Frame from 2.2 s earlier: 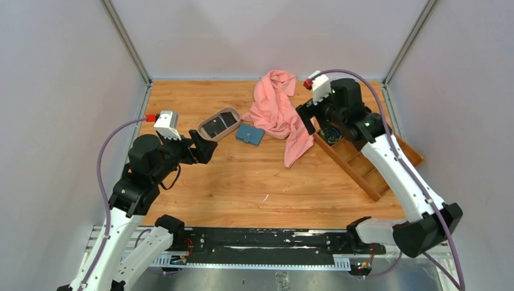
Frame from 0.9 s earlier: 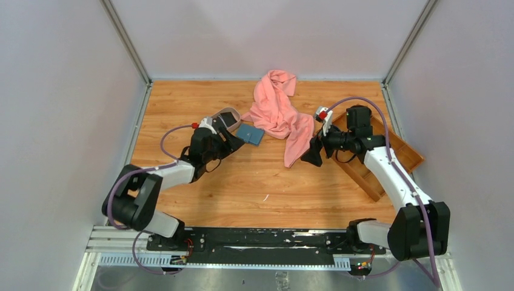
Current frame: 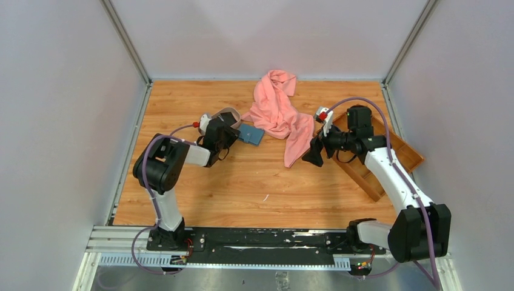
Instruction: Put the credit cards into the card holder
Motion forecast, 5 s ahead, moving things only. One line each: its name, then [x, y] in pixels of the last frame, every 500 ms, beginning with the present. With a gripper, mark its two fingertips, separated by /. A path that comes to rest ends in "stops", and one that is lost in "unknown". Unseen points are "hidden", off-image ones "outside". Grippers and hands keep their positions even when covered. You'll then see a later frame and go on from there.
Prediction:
blue card holder: [251, 134] [253, 135] [257, 152] [263, 177] [272, 195] stops
robot's left gripper: [234, 136]/[238, 131] [239, 133]/[239, 133] [241, 143]/[241, 143] [248, 171]/[248, 171] [256, 191]/[260, 189] [248, 184]/[263, 189] [246, 183]/[260, 192] [262, 185]/[272, 193] [264, 192]/[272, 198] [268, 191]/[275, 196] [273, 192]/[275, 194]
robot's right gripper: [302, 157]/[312, 141] [303, 158]/[313, 141] [303, 158]/[313, 141] [300, 165]/[307, 147] [291, 194]/[289, 174] [285, 192]/[285, 177] [282, 192]/[284, 180] [279, 192]/[283, 185] [277, 190]/[279, 187] stops

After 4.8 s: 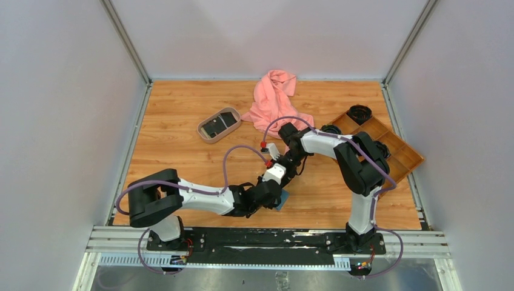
blue card holder: [275, 197] hidden hidden hidden [272, 195] [273, 195] [273, 195] [274, 194] [273, 191] [267, 183] [265, 180]
robot's left gripper: [270, 191]/[276, 195] [270, 192]/[270, 192] [255, 196]/[256, 196] [241, 191]/[252, 195] [246, 188]/[257, 189] [253, 192]/[260, 191] [257, 191]/[261, 191] [261, 190]/[263, 189] [262, 186]/[262, 186] [260, 172]/[260, 172] [258, 173]/[258, 173]
robot's right gripper: [278, 190]/[279, 189] [278, 190]/[279, 189] [278, 190]/[279, 189] [280, 189]/[284, 176] [284, 199]/[282, 184] [284, 199]/[281, 184] [284, 199]/[281, 184] [284, 199]/[281, 184] [283, 197]/[281, 181] [278, 193]/[278, 175] [276, 181]/[277, 173]

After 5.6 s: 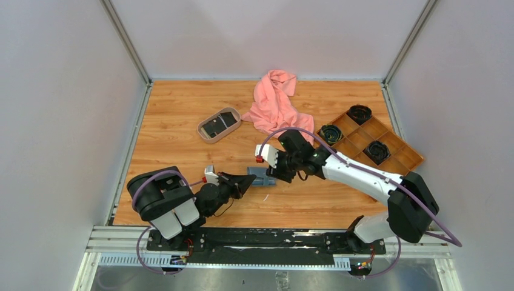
robot's left gripper: [255, 174]/[255, 174] [257, 174]/[257, 174] [259, 174]/[259, 174] [258, 174]/[258, 174] [261, 188]/[263, 183] [246, 164]/[264, 171] [240, 174]/[257, 191] [249, 176]/[260, 193] [255, 174]/[262, 187] [255, 181]/[255, 181] [256, 178]/[258, 180]
robot's right gripper: [276, 177]/[278, 165] [274, 179]/[276, 168] [271, 176]/[272, 172] [274, 168]/[274, 168] [281, 173]/[281, 172] [288, 176]/[287, 168] [293, 171]/[293, 163] [294, 170]/[295, 161] [294, 169]/[295, 161] [295, 168]/[295, 160] [288, 175]/[289, 166]

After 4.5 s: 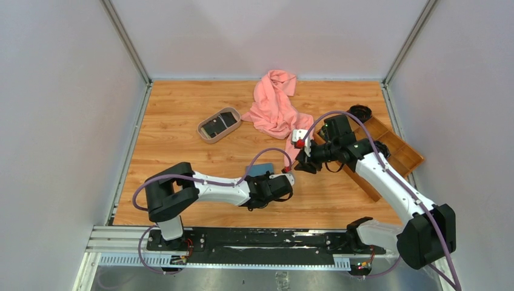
blue card holder: [260, 173] [259, 174] [262, 174] [263, 174] [266, 177] [270, 180] [271, 179] [272, 178] [274, 177] stops
robot's left gripper: [255, 181]/[255, 181] [256, 178]/[257, 179] [255, 171]/[265, 179] [260, 176]/[263, 177] [268, 181]/[268, 181] [281, 173]/[281, 173] [283, 170]/[283, 170] [280, 169]/[280, 169] [270, 166]/[276, 165] [250, 168]/[265, 181] [262, 168]/[273, 183]
robot's right gripper: [295, 168]/[295, 160] [289, 175]/[289, 165] [286, 175]/[287, 167] [285, 177]/[286, 169] [283, 175]/[284, 167] [281, 177]/[283, 170] [280, 178]/[281, 173] [280, 177]/[280, 175] [281, 178]/[281, 178] stops

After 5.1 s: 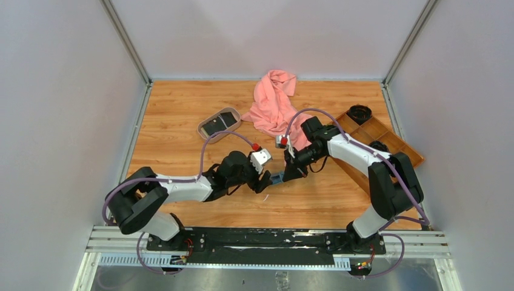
blue card holder: [277, 178] [278, 177] [278, 178] [279, 181] [279, 187] [277, 189] [271, 186] [270, 186] [269, 186] [272, 188] [273, 188]
robot's left gripper: [264, 170]/[272, 181] [268, 171]/[274, 178] [275, 173]/[277, 176] [270, 177]/[270, 177] [264, 184]/[264, 184] [264, 182]/[264, 182] [258, 182]/[258, 182] [254, 183]/[254, 183] [246, 185]/[251, 184] [230, 168]/[240, 173] [271, 185]/[276, 194]
robot's right gripper: [283, 180]/[283, 180] [283, 180]/[283, 180] [284, 181]/[284, 181] [290, 179]/[290, 179] [303, 193]/[300, 187] [289, 186]/[288, 183] [278, 188]/[278, 184] stops

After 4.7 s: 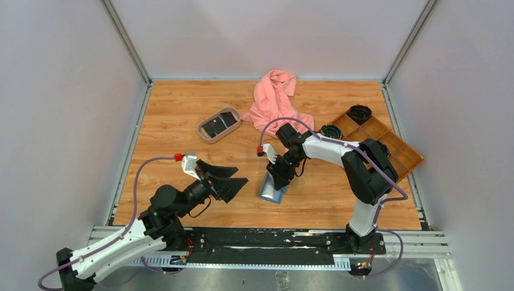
robot's left gripper: [238, 168]/[247, 177] [272, 195]/[276, 201] [269, 187]/[275, 193] [251, 181]/[263, 188] [260, 183]/[273, 192] [263, 182]/[273, 187] [264, 183]/[268, 185] [264, 192]/[267, 193] [268, 194]/[270, 194] [267, 194]/[274, 194] [265, 193]/[265, 193]
robot's right gripper: [276, 189]/[277, 186] [276, 189]/[277, 186] [276, 189]/[277, 186] [276, 190]/[277, 186] [275, 190]/[276, 187] [276, 189]/[277, 186] [278, 185]/[280, 182] [277, 177]/[278, 175] [274, 184]/[275, 181] [267, 185]/[267, 184] [269, 179]/[269, 178]

